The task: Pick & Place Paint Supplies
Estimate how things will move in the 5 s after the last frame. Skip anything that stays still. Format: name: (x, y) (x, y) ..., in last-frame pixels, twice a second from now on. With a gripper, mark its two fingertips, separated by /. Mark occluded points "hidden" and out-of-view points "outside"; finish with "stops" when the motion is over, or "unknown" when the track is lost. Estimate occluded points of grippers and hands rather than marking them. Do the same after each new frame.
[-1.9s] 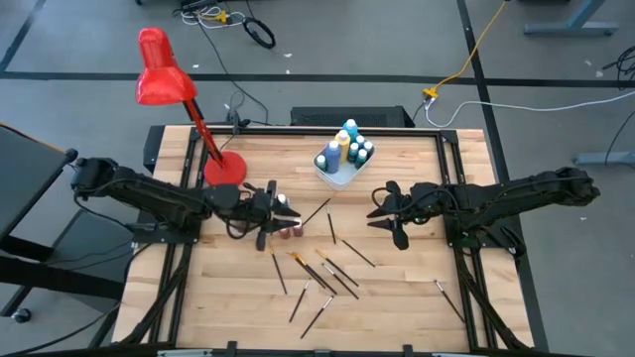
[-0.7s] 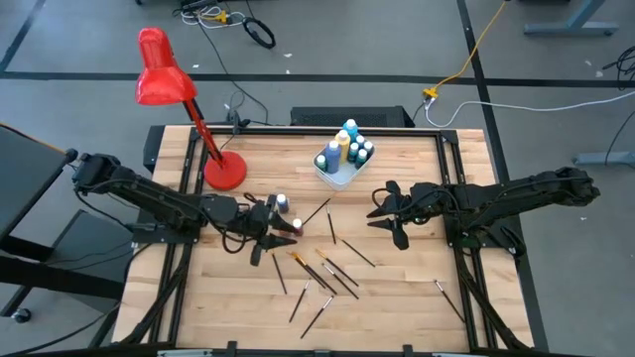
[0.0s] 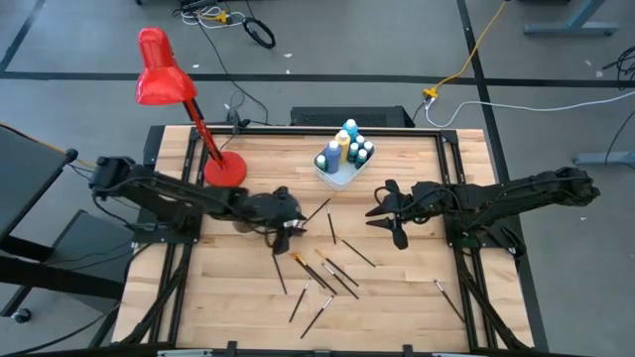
magenta paint bottle with white cap: (298, 227) hidden hidden hidden (316, 194) (327, 174) (332, 167) hidden hidden hidden (328, 170)
robot's left gripper: (306, 220)/(306, 231) (304, 218)/(305, 229) (297, 216)/(298, 227) (297, 218)/(298, 227) (312, 208)/(313, 217) (329, 158)/(331, 166) (325, 158)/(327, 165) (325, 160)/(328, 168) (326, 159)/(329, 168) (313, 174)/(315, 184) (278, 189)/(279, 199)

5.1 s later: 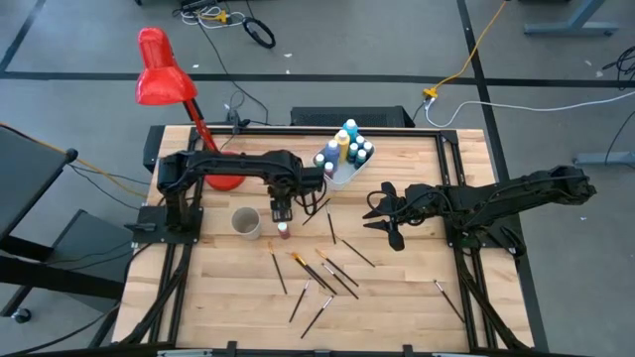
robot's left gripper: (279, 193)/(279, 204) (281, 191)/(282, 205) (278, 194)/(279, 207) (281, 194)/(280, 208) (282, 191)/(282, 204) (283, 193)/(283, 206) (283, 194)/(283, 207) (277, 199)/(277, 212) (277, 200)/(277, 211) (284, 198)/(283, 210) (290, 200)/(290, 208)

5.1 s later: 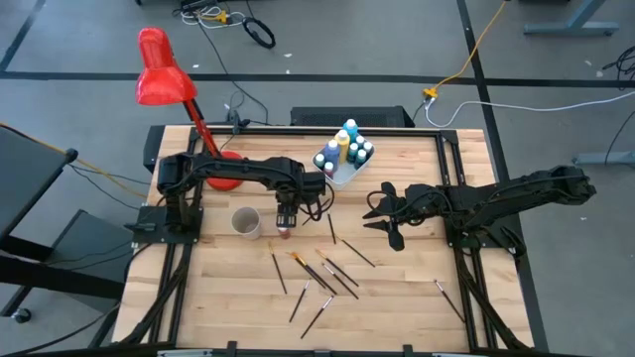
robot's left gripper: (290, 200)/(290, 208) (326, 181)/(325, 190) (336, 165)/(335, 174) (327, 168)/(326, 176) (333, 173)/(331, 181) (334, 174)/(332, 181) (334, 173)/(333, 181) (336, 171)/(334, 180) (338, 167)/(336, 178) (334, 164)/(332, 175) (313, 175)/(312, 187)
robot's right gripper: (364, 226)/(363, 219) (364, 226)/(363, 219) (367, 227)/(366, 220) (368, 228)/(367, 221) (367, 227)/(366, 220) (355, 178)/(359, 172) (343, 170)/(343, 170) (336, 172)/(336, 172) (336, 174)/(336, 174) (338, 174)/(338, 174) (343, 176)/(343, 175)

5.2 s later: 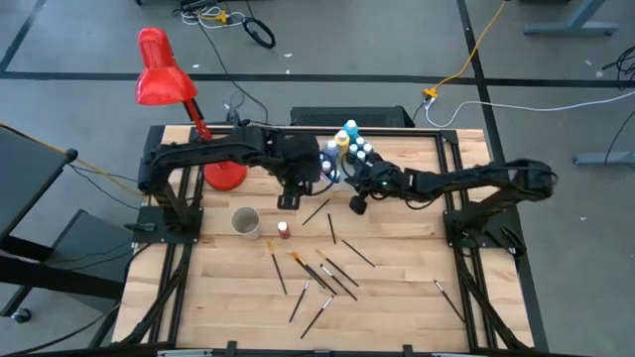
robot's left gripper: (308, 180)/(306, 192) (299, 203)/(295, 216) (294, 216)/(293, 227) (289, 218)/(289, 230) (284, 217)/(283, 228) (284, 218)/(283, 229) (282, 219)/(283, 230) (285, 221)/(285, 228) (290, 224)/(290, 226) (288, 221)/(288, 230) (285, 219)/(284, 233)
robot's right gripper: (345, 180)/(345, 180) (352, 195)/(352, 195) (347, 211)/(347, 205) (343, 216)/(342, 203) stops

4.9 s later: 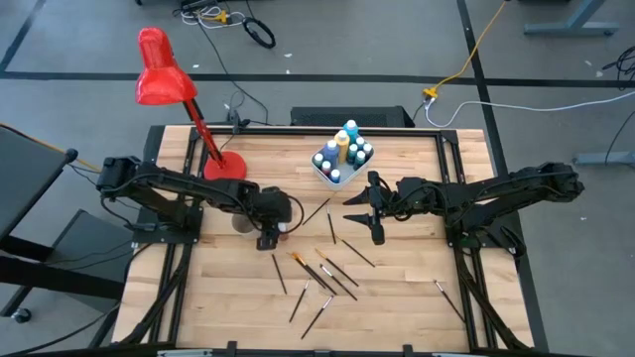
red paint bottle with white cap: (283, 231) (283, 231) (283, 232) (283, 232) (291, 229) (306, 223) (315, 218) (317, 217) (321, 212) (343, 187) (356, 165)
robot's left gripper: (284, 219)/(283, 234) (284, 220)/(284, 234) (284, 221)/(283, 235) (284, 223)/(283, 236) (290, 227)/(289, 236) (311, 214)/(310, 224) (314, 210)/(314, 220) (314, 210)/(313, 220) (314, 209)/(313, 221) (313, 204)/(313, 217) (317, 203)/(317, 215)
robot's right gripper: (343, 217)/(343, 204) (343, 217)/(343, 204) (343, 217)/(343, 204) (343, 217)/(343, 204) (343, 217)/(343, 204) (331, 228)/(330, 214) (309, 229)/(311, 210) (308, 225)/(309, 210) (311, 220)/(312, 211) (338, 186)/(344, 177) (355, 161)/(362, 155)

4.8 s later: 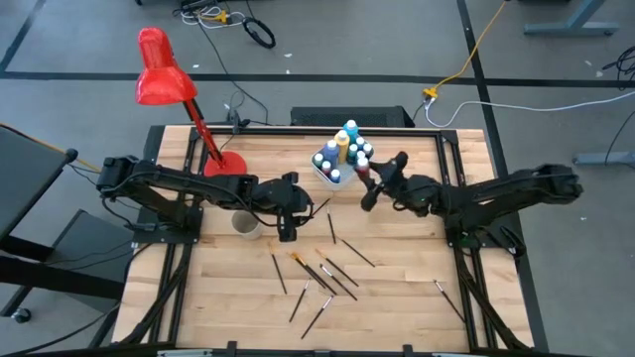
red paint bottle with white cap: (363, 170) (344, 159) stops
robot's right gripper: (355, 169)/(362, 161) (337, 160)/(343, 154) (336, 163)/(343, 158) (333, 166)/(342, 157) (329, 169)/(338, 159) (339, 190)/(346, 177) (358, 252)/(356, 237) (412, 274)/(417, 263) (438, 287)/(447, 277) (434, 287)/(443, 279) (440, 280)/(442, 278)

